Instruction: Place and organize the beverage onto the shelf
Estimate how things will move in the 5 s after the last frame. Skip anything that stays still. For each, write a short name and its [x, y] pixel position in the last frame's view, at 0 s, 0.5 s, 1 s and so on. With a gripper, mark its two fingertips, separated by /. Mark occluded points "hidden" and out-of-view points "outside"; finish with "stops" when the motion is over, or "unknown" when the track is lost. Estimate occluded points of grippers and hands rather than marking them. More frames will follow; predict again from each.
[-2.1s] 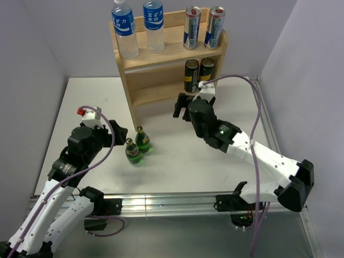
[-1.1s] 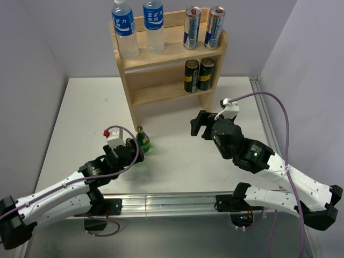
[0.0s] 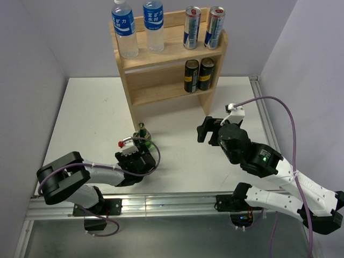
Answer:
green glass bottle: [139, 147] [132, 143] [130, 146] [132, 144] [137, 150] [143, 153] [146, 156] [146, 160] hidden hidden hidden
green glass bottle: [144, 137] [144, 137] [144, 137] [145, 136] [147, 135] [149, 135] [152, 135] stops
robot's left gripper: [129, 155]/[146, 149] [129, 155]/[142, 150] [127, 158]/[140, 152] [128, 159]/[142, 155] [127, 162]/[141, 158] [135, 168]/[149, 165] [137, 173]/[153, 171] [136, 166]/[153, 164] [143, 158]/[159, 157] [142, 161]/[157, 158] [142, 161]/[156, 157]
robot's right gripper: [198, 127]/[218, 128] [199, 130]/[219, 130] [196, 132]/[216, 132] [194, 131]/[214, 132] [194, 132]/[214, 132] [195, 130]/[214, 131] [199, 127]/[219, 129] [208, 128]/[227, 131] [212, 129]/[232, 133] stops

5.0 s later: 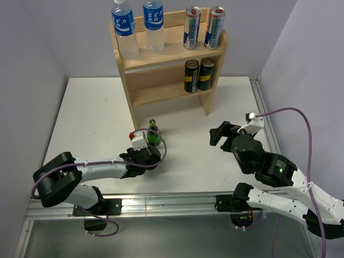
green glass bottle: hidden hidden [141, 184] [145, 186] [151, 185] [150, 184] [141, 183] hidden hidden [145, 177] [146, 175]
robot's left gripper: [142, 161]/[156, 157] [143, 161]/[156, 156] [136, 186]/[151, 183] [137, 190]/[152, 187] [145, 189]/[161, 187] [148, 189]/[163, 187] [131, 178]/[147, 177] [127, 169]/[143, 167] [128, 178]/[143, 177] [140, 182]/[154, 181] [140, 183]/[158, 182]
robot's right gripper: [211, 130]/[230, 134] [210, 130]/[229, 134] [205, 130]/[224, 133] [203, 129]/[222, 132] [203, 129]/[222, 132] [204, 129]/[223, 132] [203, 129]/[222, 132] [201, 129]/[220, 131] [201, 129]/[220, 131] [202, 130]/[221, 133] [205, 131]/[223, 134]

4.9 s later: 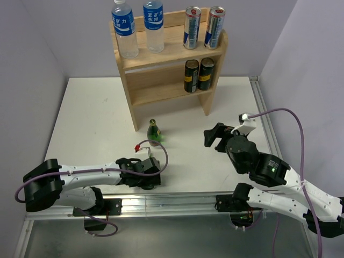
green glass bottle: [147, 175] [141, 176] [140, 176] [138, 175] [134, 155] [128, 102] [150, 83] [153, 86] [148, 88] [148, 85] [143, 80]
robot's left gripper: [140, 183]/[158, 182] [134, 180]/[152, 180] [134, 178]/[149, 179] [131, 179]/[146, 178] [127, 162]/[143, 160] [119, 114]/[136, 114] [141, 88]/[159, 90] [145, 90]/[162, 91] [141, 94]/[157, 94] [140, 89]/[157, 88] [135, 81]/[151, 79]
robot's right gripper: [205, 131]/[223, 134] [204, 130]/[223, 132] [204, 129]/[223, 131] [205, 130]/[224, 132] [202, 131]/[221, 133] [200, 130]/[220, 131] [200, 129]/[220, 130] [202, 130]/[222, 131] [200, 131]/[220, 131] [199, 132]/[219, 133] [197, 133]/[217, 133]

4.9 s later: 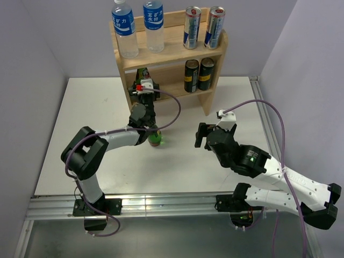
green glass bottle: [144, 80] [142, 83] [142, 85] [142, 85] stops
robot's left gripper: [136, 81]/[152, 79] [136, 83]/[151, 81] [136, 85]/[151, 84] [137, 85]/[152, 83] [138, 90]/[154, 89] [137, 92]/[155, 91] [134, 98]/[152, 97] [127, 105]/[145, 104] [129, 126]/[147, 128] [141, 141]/[157, 144] [147, 141]/[163, 144]

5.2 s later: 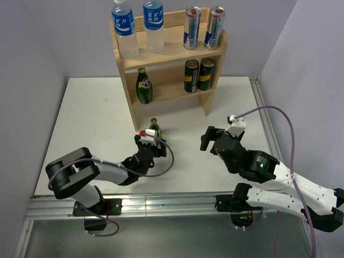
green glass bottle: [156, 132] [159, 129] [159, 128] [159, 127] [160, 126] [167, 118] [173, 92] [170, 81] hidden hidden hidden
robot's left gripper: [150, 138]/[166, 141] [151, 134]/[167, 136] [153, 128]/[167, 129] [155, 126]/[168, 126] [154, 129]/[167, 131] [160, 119]/[174, 122] [168, 91]/[183, 94] [160, 77]/[176, 79] stops

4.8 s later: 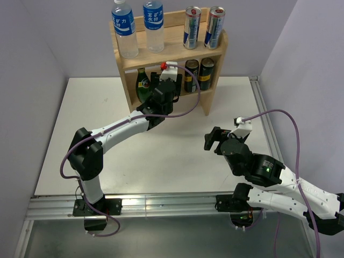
robot's left gripper: [158, 78]/[174, 79] [157, 79]/[173, 80] [155, 79]/[170, 80] [152, 77]/[170, 76] [150, 74]/[170, 72] [155, 81]/[175, 79] [161, 104]/[181, 105] [143, 122]/[165, 124] [131, 117]/[154, 119] [127, 116]/[150, 117] [124, 116]/[148, 117]
robot's right gripper: [206, 135]/[225, 137] [204, 134]/[224, 136] [202, 134]/[221, 135] [202, 133]/[221, 135] [202, 133]/[221, 135] [202, 133]/[221, 135] [205, 131]/[225, 132] [246, 98]/[264, 102] [253, 107]/[272, 109] [256, 109]/[274, 111] [254, 107]/[273, 108]

